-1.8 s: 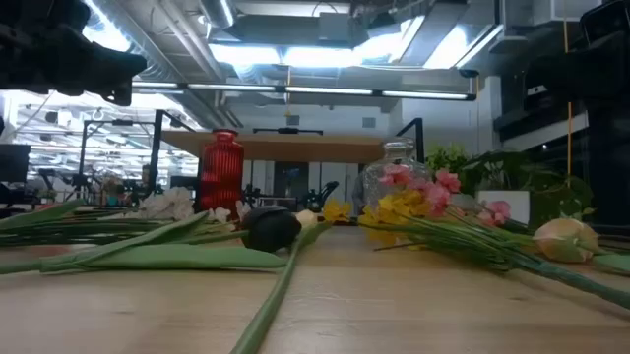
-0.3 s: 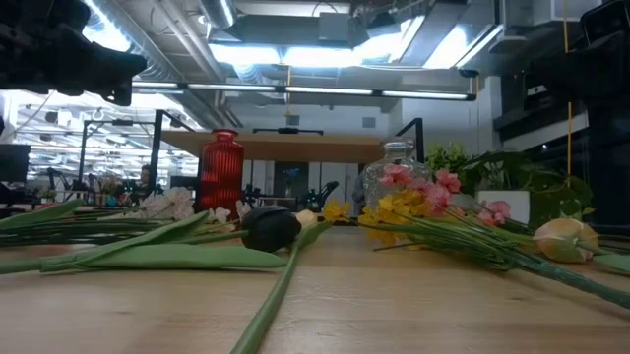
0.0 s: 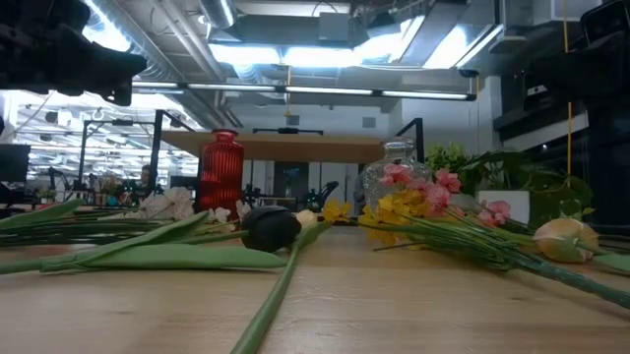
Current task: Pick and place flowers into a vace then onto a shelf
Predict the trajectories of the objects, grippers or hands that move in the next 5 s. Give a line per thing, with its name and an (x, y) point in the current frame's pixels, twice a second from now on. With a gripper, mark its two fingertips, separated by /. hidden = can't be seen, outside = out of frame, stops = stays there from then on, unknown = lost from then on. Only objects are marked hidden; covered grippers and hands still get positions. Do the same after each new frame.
robot's left gripper: (143, 64)/(143, 64) (143, 64)/(143, 64) (143, 64)/(143, 64) (143, 64)/(143, 64) (144, 59)/(143, 59) (156, 70)/(155, 70) (162, 75)/(162, 75) (166, 60)/(166, 60) (189, 50)/(189, 50) (207, 60)/(207, 59) (212, 69)/(212, 69)
robot's right gripper: (535, 66)/(531, 68) (535, 66)/(531, 68) (535, 66)/(531, 68) (535, 66)/(531, 68) (534, 66)/(530, 68) (514, 72)/(511, 74) (506, 70)/(504, 71) (501, 66)/(499, 67) (482, 46)/(482, 46) (484, 71)/(484, 71) (529, 85)/(529, 85)

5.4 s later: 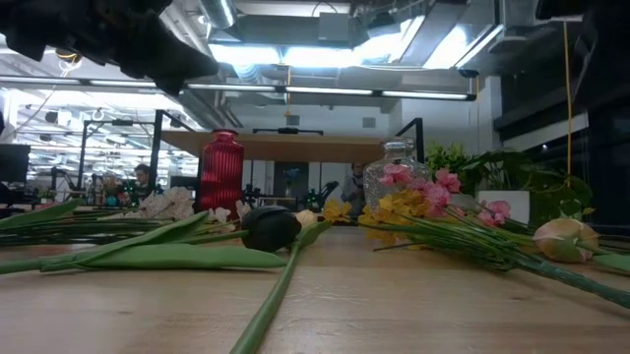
pink flower bunch: (461, 206) (461, 206) (461, 206) (461, 206) (461, 206) (461, 206) (461, 206) (460, 206) (460, 205) (477, 199) (496, 168)
robot's right gripper: (581, 116)/(581, 116) (577, 114)/(577, 115) (582, 107)/(573, 121) (616, 101)/(607, 131) outside/(624, 177) outside (621, 269)/(621, 258) (608, 277)/(613, 266) (621, 277)/(622, 274) outside (620, 197)/(621, 197)

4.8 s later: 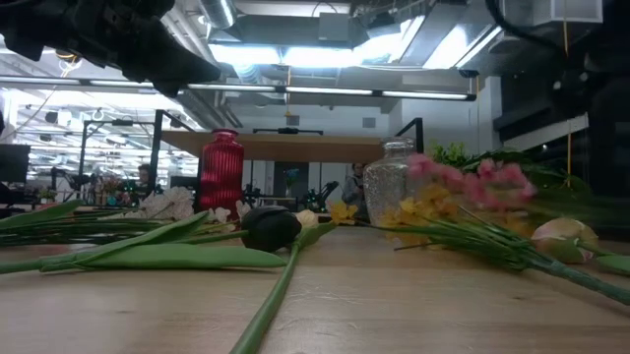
pink flower bunch: (500, 192) (492, 151) (487, 125) (485, 83) (488, 48) (479, 23) (471, 19) (469, 26) (444, 28) (423, 28) (404, 34)
robot's right gripper: outside (610, 184)/(610, 184) (603, 153)/(603, 153) (598, 123)/(598, 124) (578, 88)/(578, 89) (547, 50)/(547, 50) (503, 32)/(503, 32) (463, 3)/(463, 3) outside outside (397, 22)/(397, 22)

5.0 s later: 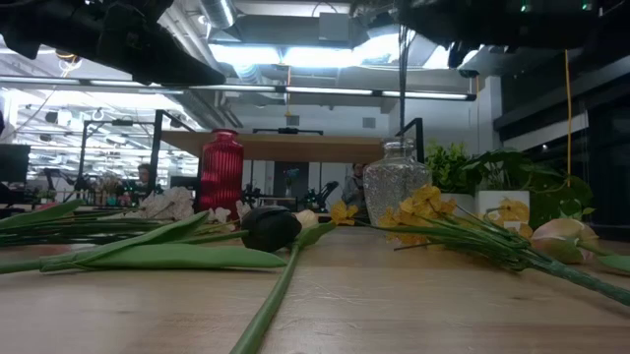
pink flower bunch: (404, 34) (395, 38) (385, 43) (374, 52) (371, 58) (372, 57) (372, 57) (360, 55) (355, 57) (344, 58) (344, 58)
robot's right gripper: (397, 22)/(397, 22) (386, 51)/(386, 51) (382, 73)/(382, 73) (377, 92)/(377, 93) (377, 106)/(378, 110) (375, 110)/(377, 114) (392, 122)/(396, 124) (408, 98)/(410, 103) (443, 76)/(440, 88) (454, 55)/(451, 74) (472, 54)/(483, 77)

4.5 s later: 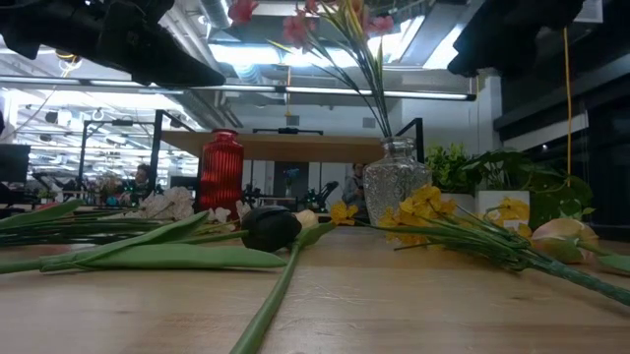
yellow flower bunch: (468, 234) (468, 234) (468, 234) (468, 234) (468, 234) (467, 235) (466, 236) (460, 234) (438, 214) (411, 131) (409, 73)
robot's right gripper: (454, 55)/(451, 74) (472, 54)/(483, 77) (475, 133)/(498, 147) (476, 183)/(502, 189) (489, 226)/(517, 230) (487, 249)/(516, 253) (484, 267)/(513, 270) (486, 273)/(504, 274) (502, 245)/(505, 246) (480, 157)/(482, 158) (467, 70)/(467, 72)

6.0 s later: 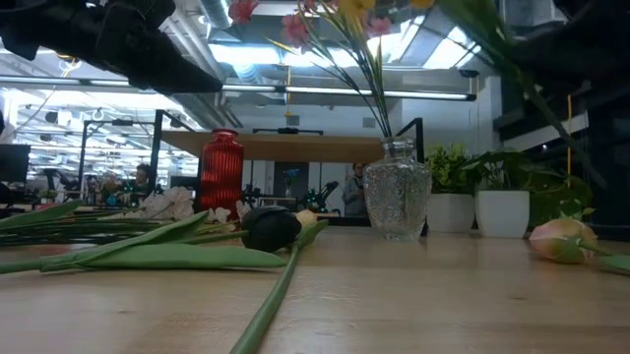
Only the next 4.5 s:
pink flower bunch: (344, 58) (344, 58) (344, 58) (344, 58) (344, 58) (344, 58) (344, 57) (346, 57) (345, 61) (341, 71)
yellow flower bunch: (472, 28) (479, 19) (467, 14) (444, 11) (422, 15) (400, 23) (394, 33) (389, 40) (377, 53) (372, 61)
robot's right gripper: (504, 59)/(501, 61) (495, 29)/(494, 31) (471, 4)/(470, 5) (442, 16)/(441, 17) (406, 19)/(406, 20) (393, 47)/(393, 47) (394, 65)/(394, 66) (393, 76)/(393, 77) (387, 98)/(387, 98) (383, 105)/(383, 107)

